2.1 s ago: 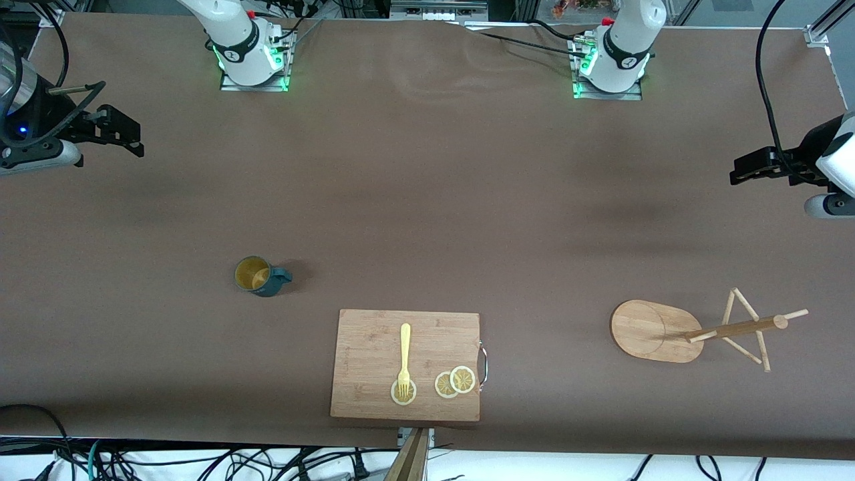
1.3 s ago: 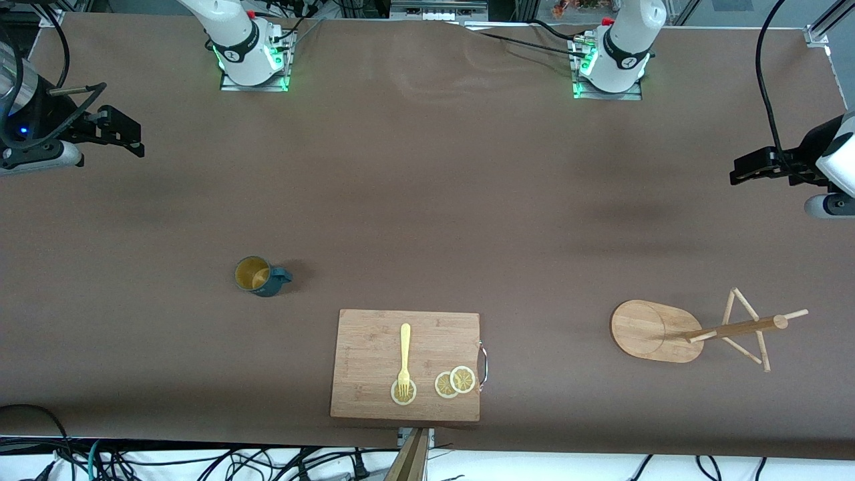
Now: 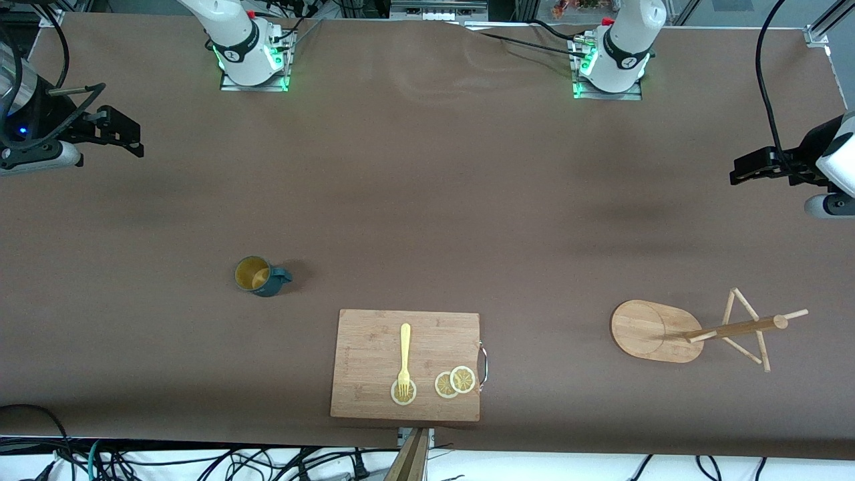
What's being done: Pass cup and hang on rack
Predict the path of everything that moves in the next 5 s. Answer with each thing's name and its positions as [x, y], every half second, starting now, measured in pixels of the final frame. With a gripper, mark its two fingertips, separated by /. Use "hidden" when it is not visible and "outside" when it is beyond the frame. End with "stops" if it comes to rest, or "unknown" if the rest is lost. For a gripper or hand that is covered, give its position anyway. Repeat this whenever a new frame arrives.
teal cup with yellow interior: [261, 277] [261, 277] [261, 277] [261, 277] [261, 277] [261, 277] [261, 277] [261, 275] [280, 271] [340, 250] [427, 208]
robot's right gripper: [84, 161]/[139, 153] [84, 161]/[139, 153] [97, 178]/[150, 169] [135, 201]/[181, 192] [166, 244]/[207, 235] [204, 278]/[239, 271] [219, 280]/[247, 274] [234, 276]/[245, 274] [249, 274]/[250, 274] [314, 257]/[315, 257] [419, 204]/[420, 204]

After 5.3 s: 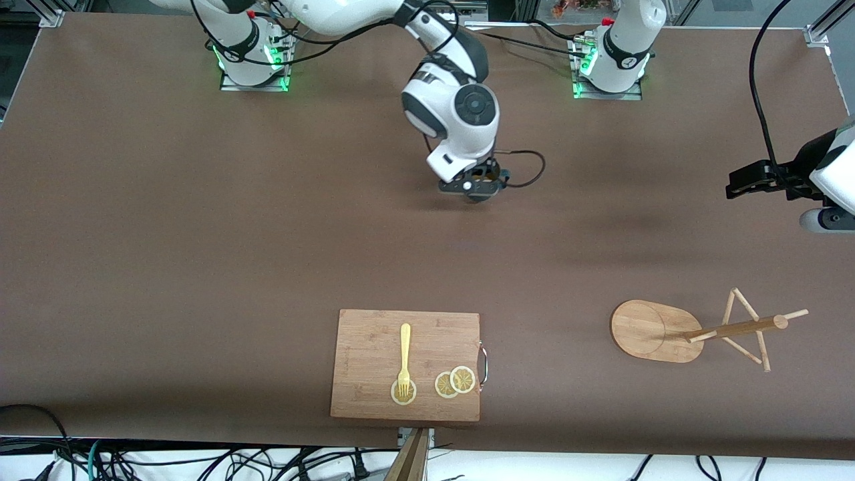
robot's left gripper: [729, 192]/[784, 193] [732, 192]/[787, 193] [729, 193]/[784, 193] [710, 196]/[762, 199] [663, 184]/[702, 210] [602, 175]/[618, 215] [570, 188]/[576, 227] [540, 182]/[545, 217] [534, 175]/[537, 210] [526, 177]/[531, 210] [519, 176]/[525, 207]
robot's right gripper: [465, 175]/[466, 175] [475, 176]/[477, 176] [470, 179]/[483, 179] [464, 174]/[487, 175] [368, 200]/[412, 209] [199, 193]/[250, 196] [87, 175]/[138, 170] [90, 181]/[143, 175] stops

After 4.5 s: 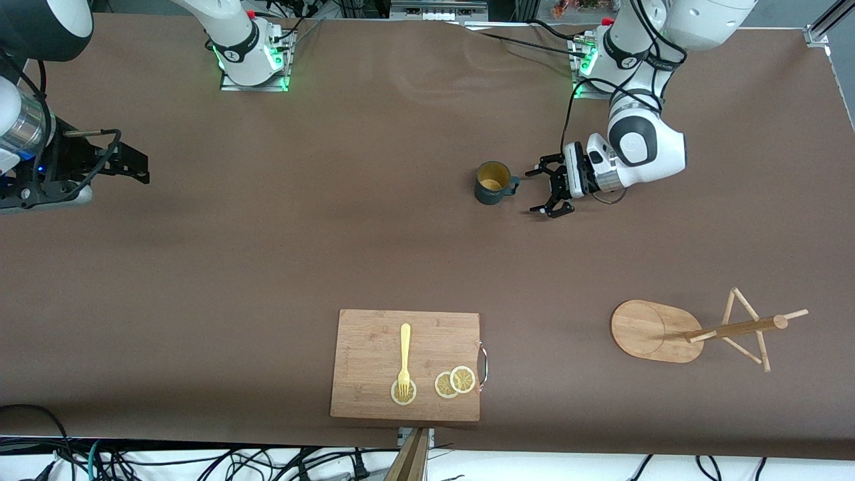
teal cup with yellow interior: [494, 183] [494, 183] [494, 183] [494, 184] [497, 191] [523, 200] [577, 207] [644, 221] [689, 248] [716, 270] [725, 287]
robot's left gripper: [526, 177]/[530, 210] [519, 176]/[525, 207] [507, 172]/[513, 204] [503, 175]/[508, 200] [508, 190]/[510, 197] [524, 195]/[527, 202] [586, 189]/[588, 196] [664, 197]/[663, 200] [696, 226]/[691, 226] [724, 245]/[716, 245] [729, 261]/[720, 260]

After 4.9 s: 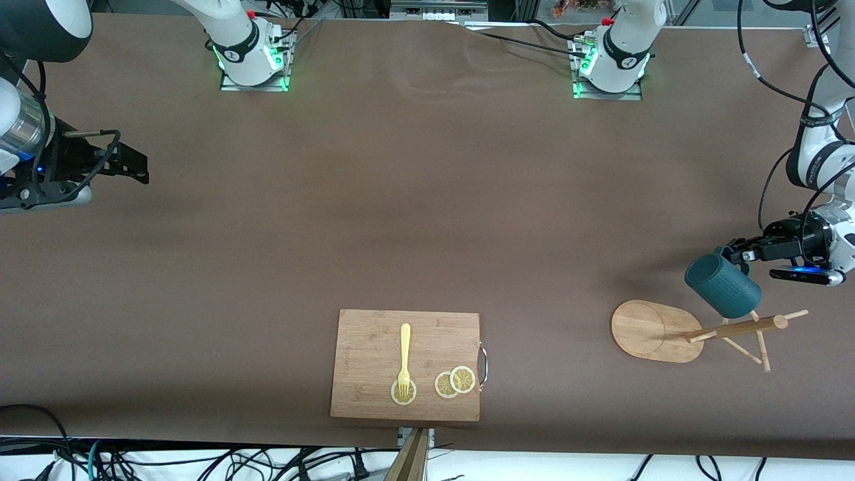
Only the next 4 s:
robot's left gripper: [728, 259]/[720, 259] [737, 266]/[728, 265] [733, 271]/[723, 269] [743, 261]/[710, 258] [737, 202]/[718, 202] [727, 184]/[741, 187] [717, 205]/[760, 210] [748, 183]/[804, 189] [748, 164]/[802, 168]

